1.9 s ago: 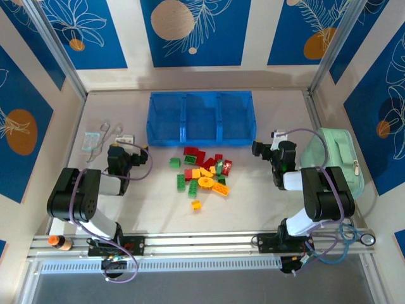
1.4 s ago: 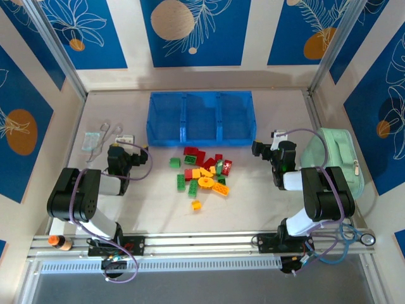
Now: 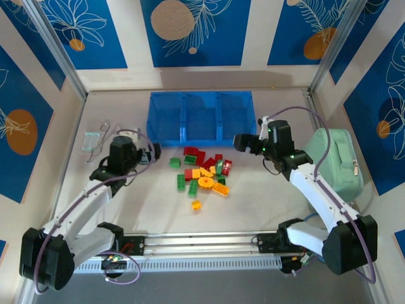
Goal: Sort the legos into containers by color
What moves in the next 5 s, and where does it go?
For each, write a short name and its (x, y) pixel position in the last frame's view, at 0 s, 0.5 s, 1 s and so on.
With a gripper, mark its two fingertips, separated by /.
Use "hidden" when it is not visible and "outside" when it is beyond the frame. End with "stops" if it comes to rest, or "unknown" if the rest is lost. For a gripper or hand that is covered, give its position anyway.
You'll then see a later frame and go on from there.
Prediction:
long green brick: (181, 182) hidden (181, 182) (181, 182) hidden hidden hidden hidden (207, 130) stops
robot's left gripper: (134, 147)/(155, 145) (167, 175)/(184, 178) (173, 181)/(187, 183) (176, 184)/(184, 185) (176, 174)/(182, 175) (192, 147)/(198, 148) (197, 122)/(203, 123) (197, 120)/(202, 120) (194, 119)/(208, 120) (188, 113)/(204, 114) (163, 161)/(178, 161)
robot's right gripper: (239, 139)/(259, 140) (233, 156)/(250, 156) (233, 157)/(249, 158) (235, 160)/(250, 162) (235, 161)/(251, 163) (239, 158)/(261, 161) (239, 165)/(259, 168) (239, 166)/(258, 169) (235, 168)/(255, 170) (230, 170)/(247, 170) (215, 176)/(230, 172)

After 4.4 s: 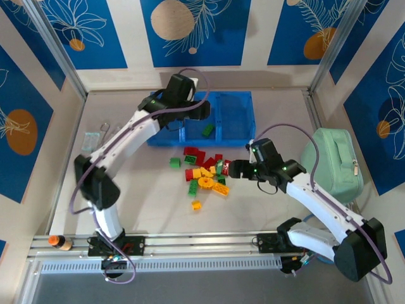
long yellow brick: (220, 189) (220, 189) (220, 189) (220, 189) hidden hidden (197, 145) hidden hidden hidden (167, 117)
robot's left gripper: (190, 108)/(206, 110) (167, 150)/(183, 151) (157, 173)/(171, 172) (157, 171)/(171, 170) (153, 169)/(167, 168) (150, 169)/(164, 168) (144, 172)/(159, 171) (139, 177)/(154, 175) (137, 178)/(152, 176) (144, 179)/(158, 178) (157, 181)/(172, 182)
robot's right gripper: (232, 169)/(250, 170) (217, 173)/(231, 170) (218, 182)/(232, 178) (217, 192)/(230, 187) (218, 197)/(226, 193) (217, 193)/(222, 191) (199, 153)/(203, 152) (173, 127)/(177, 126) (169, 131)/(175, 128) (169, 123)/(181, 118) (196, 137)/(211, 132)

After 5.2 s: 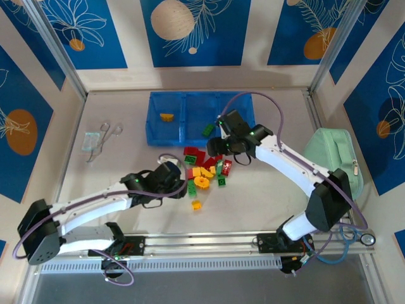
robot's left gripper: (168, 184)/(183, 186) (191, 184)/(206, 188) (198, 178)/(214, 184) (194, 178)/(211, 184) (198, 178)/(213, 184) (197, 177)/(216, 185) (196, 178)/(214, 185) (199, 180)/(213, 186) (198, 176)/(210, 180) (163, 141)/(175, 140) (161, 123)/(173, 122)
robot's right gripper: (212, 149)/(228, 146) (225, 154)/(241, 154) (241, 153)/(261, 156) (242, 156)/(261, 159) (241, 156)/(261, 159) (242, 157)/(261, 160) (243, 156)/(263, 160) (244, 157)/(263, 161) stops

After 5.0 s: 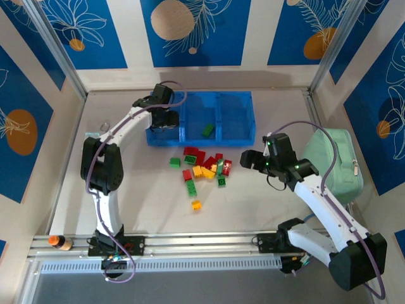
long green brick: (191, 188) (191, 188) (191, 188) (191, 188) (191, 188) (196, 160) (202, 131) (197, 132) stops
robot's left gripper: (162, 124)/(173, 123) (157, 119)/(174, 118) (151, 138)/(169, 137) (145, 172)/(162, 170) (142, 177)/(159, 174) (142, 176)/(159, 173) (145, 178)/(162, 177) (148, 178)/(165, 179) (154, 178)/(172, 180) (156, 173)/(173, 175) (151, 171)/(169, 171)
robot's right gripper: (245, 159)/(263, 163) (241, 162)/(259, 164) (221, 170)/(238, 167) (196, 183)/(208, 178) (189, 189)/(198, 184) (194, 185)/(199, 182) (200, 131)/(206, 130) (197, 127)/(204, 126) (195, 128)/(208, 126) (190, 158)/(203, 154) (185, 176)/(197, 171)

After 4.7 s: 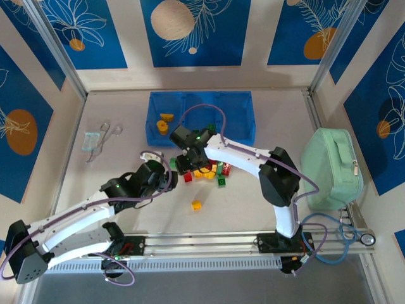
square red brick: (187, 175) (187, 175) (187, 175) hidden hidden hidden hidden (232, 122) (232, 123) hidden (232, 123)
robot's right gripper: (185, 169)/(197, 165) (183, 178)/(195, 173) (181, 181)/(192, 177) (183, 180)/(190, 177) (185, 169)/(192, 167) (220, 141)/(226, 140) (235, 129)/(242, 129) (230, 119)/(243, 119) (225, 120)/(239, 119) (196, 151)/(203, 149) (185, 150)/(190, 148)

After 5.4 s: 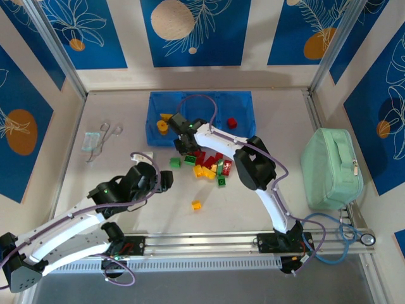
wide red brick: (192, 151) hidden hidden hidden hidden hidden hidden hidden (190, 165) stops
dark green hollow brick: (190, 160) (191, 162) (194, 169) stops
square yellow brick: (198, 171) (199, 173) (200, 178) stops
robot's right gripper: (185, 150)/(189, 149) (186, 156)/(190, 154) (188, 167)/(192, 166) (186, 153)/(198, 148) (187, 157)/(199, 151) (184, 154)/(196, 147) (180, 159)/(190, 153) (180, 168)/(192, 161) (184, 166)/(196, 159) (185, 168)/(197, 161) (184, 170)/(196, 162)

